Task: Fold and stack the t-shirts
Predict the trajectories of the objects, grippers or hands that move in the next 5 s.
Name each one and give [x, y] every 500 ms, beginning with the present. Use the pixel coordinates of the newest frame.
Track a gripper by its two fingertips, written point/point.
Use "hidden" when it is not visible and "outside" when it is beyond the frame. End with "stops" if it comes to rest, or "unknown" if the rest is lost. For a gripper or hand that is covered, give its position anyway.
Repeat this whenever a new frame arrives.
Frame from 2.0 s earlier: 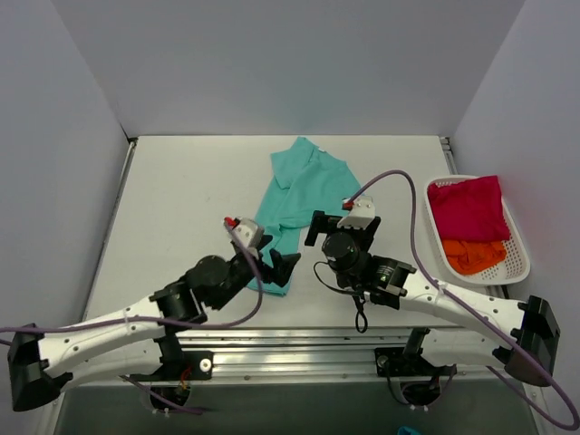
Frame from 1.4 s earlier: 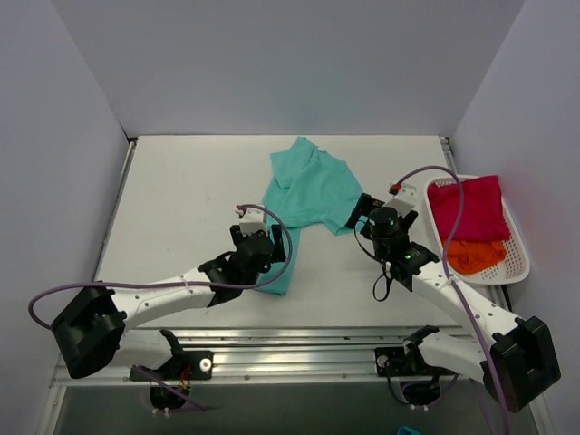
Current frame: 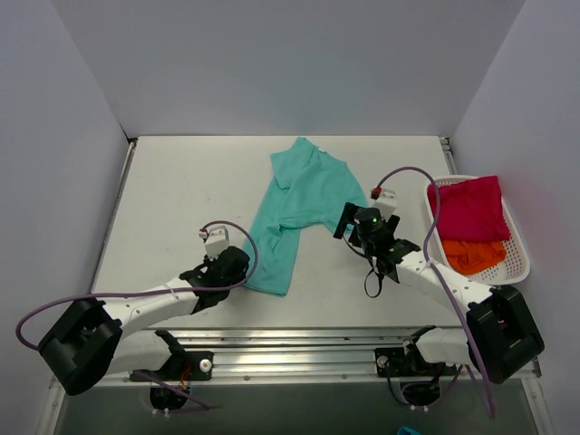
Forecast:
teal t-shirt: [301, 208] [301, 208] [301, 208] [301, 208] [301, 208] [303, 215] [330, 225] [343, 234] [322, 241] [292, 251] [286, 241]
left gripper: [232, 260]/[247, 279] [236, 262]/[250, 278] [237, 264]/[247, 276] [239, 269]/[244, 275] [239, 270]/[243, 275] [239, 260]/[243, 265] [207, 217]/[208, 222] [167, 182]/[167, 187] [174, 168]/[176, 173] [205, 170]/[208, 173] [192, 148]/[203, 160]
right gripper: [336, 237]/[358, 247] [337, 237]/[358, 246] [342, 234]/[362, 243] [349, 220]/[364, 230] [356, 220]/[363, 226] [364, 216]/[368, 219] [444, 176]/[445, 181] [495, 140]/[495, 146] [437, 135]/[439, 139] [345, 159]/[348, 161] [332, 146]/[341, 152]

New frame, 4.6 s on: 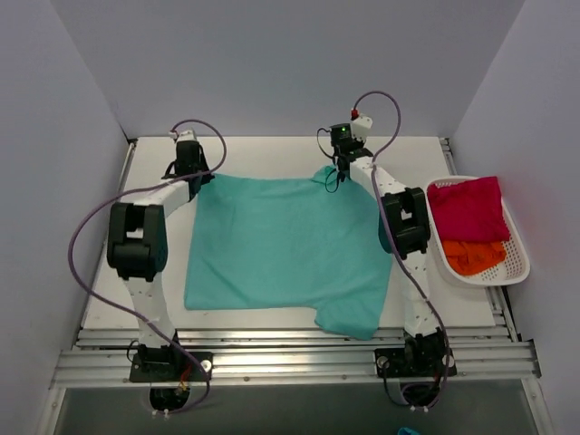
teal t-shirt: [291, 247] [284, 238] [278, 231] [278, 231] [278, 231] [278, 230] [278, 228] stops
left gripper: [211, 175]/[214, 178] [185, 137]/[199, 153] [167, 114]/[190, 139] [182, 147]/[204, 171] [188, 150]/[210, 173] [189, 151]/[211, 175] [191, 152]/[212, 176] [192, 152]/[213, 177] [192, 154]/[214, 179] [188, 168]/[210, 194] [181, 203]/[206, 228]
right gripper: [334, 163]/[338, 165] [331, 140]/[342, 147] [327, 127]/[343, 139] [320, 156]/[335, 167] [317, 159]/[332, 169] [315, 158]/[331, 167] [312, 152]/[327, 163] [305, 145]/[320, 158] [309, 133]/[324, 147] [335, 150]/[351, 165] [329, 240]/[345, 257]

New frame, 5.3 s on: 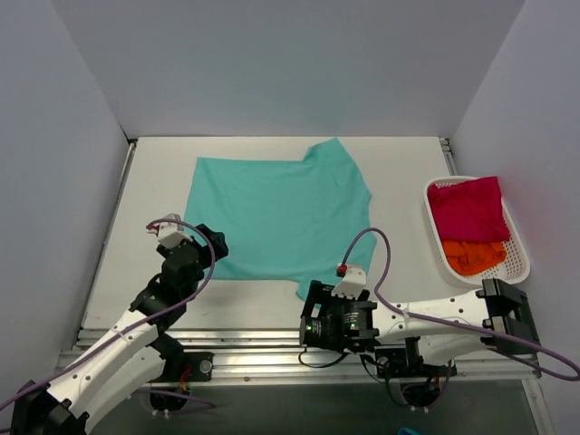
teal t-shirt: [281, 225] [281, 225] [281, 225] [281, 225] [281, 225] [284, 220] [289, 218] [292, 217] [292, 217] [290, 215] [288, 211]
left gripper: [201, 225]/[226, 249] [202, 226]/[225, 256] [211, 228]/[231, 259] [209, 227]/[230, 259] [208, 232]/[230, 262] [212, 238]/[239, 256] [211, 243]/[239, 265] [219, 250]/[245, 276] [232, 269]/[245, 282] [234, 272]/[240, 279] [229, 266]/[233, 270]
right gripper: [305, 306]/[308, 337] [334, 321]/[344, 345] [334, 295]/[350, 313] [320, 297]/[337, 312] [324, 301]/[333, 309] [351, 284]/[356, 289] [366, 274]/[370, 278] [371, 269]/[374, 273] [370, 269]/[373, 273] [372, 262]/[375, 265] [373, 250]/[376, 253]

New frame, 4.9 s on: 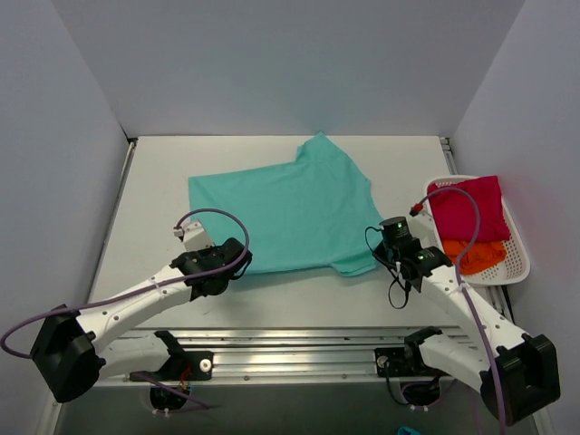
teal t-shirt: [288, 212] [285, 205] [284, 205] [283, 202] stops
left gripper: [231, 269]/[235, 273] [215, 243]/[218, 247] [211, 229]/[214, 233] [218, 213]/[193, 235] [213, 203]/[181, 233] [198, 187]/[170, 218] [199, 190]/[171, 221] [200, 192]/[172, 223] stops
right gripper: [374, 253]/[378, 256] [359, 226]/[363, 230] [338, 203]/[342, 206] [328, 186]/[356, 206] [331, 177]/[366, 204] [326, 198]/[355, 222] [324, 203]/[349, 225] [321, 208]/[344, 227] [319, 212]/[341, 232] [319, 217]/[337, 235] [315, 213]/[331, 229]

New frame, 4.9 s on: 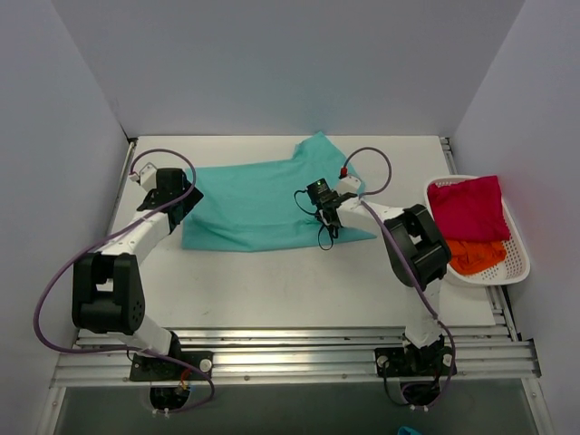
left gripper: [203, 195]/[175, 225] [204, 196]/[176, 225] [204, 190]/[177, 219] [204, 167]/[177, 195] [205, 158]/[179, 183] [207, 164]/[180, 188] [209, 167]/[181, 192] [209, 167]/[181, 192] [205, 168]/[182, 189] [200, 167]/[181, 185] [199, 160]/[177, 181]
right gripper: [318, 217]/[333, 232] [304, 201]/[323, 220] [292, 183]/[316, 207] [322, 158]/[345, 176] [342, 149]/[360, 161] [335, 151]/[353, 163] [332, 146]/[349, 158] [324, 146]/[339, 158] [323, 147]/[334, 158] [329, 146]/[337, 156] [334, 145]/[342, 155]

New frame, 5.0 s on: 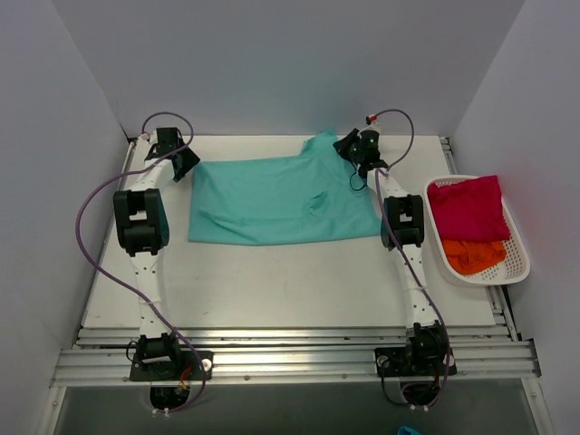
teal t-shirt: [287, 195] [287, 195] [287, 195] [287, 196] [285, 195] [285, 203] [285, 214] [283, 218] [283, 218] [281, 219] [277, 221]
left gripper: [199, 160]/[177, 180] [201, 161]/[186, 175] [202, 162]/[193, 170] [199, 163]/[194, 168] [193, 163]/[189, 167] [193, 178]/[189, 182] [195, 199]/[191, 204] [198, 201]/[182, 218] [197, 204]/[177, 225] stops
right gripper: [334, 145]/[342, 155] [334, 145]/[342, 155] [334, 146]/[340, 154] [334, 142]/[338, 148] [334, 137]/[337, 143] [337, 150]/[340, 155] [342, 170]/[345, 176] [337, 194]/[350, 203] [331, 172]/[348, 182] [324, 175]/[342, 184] [317, 186]/[335, 195]

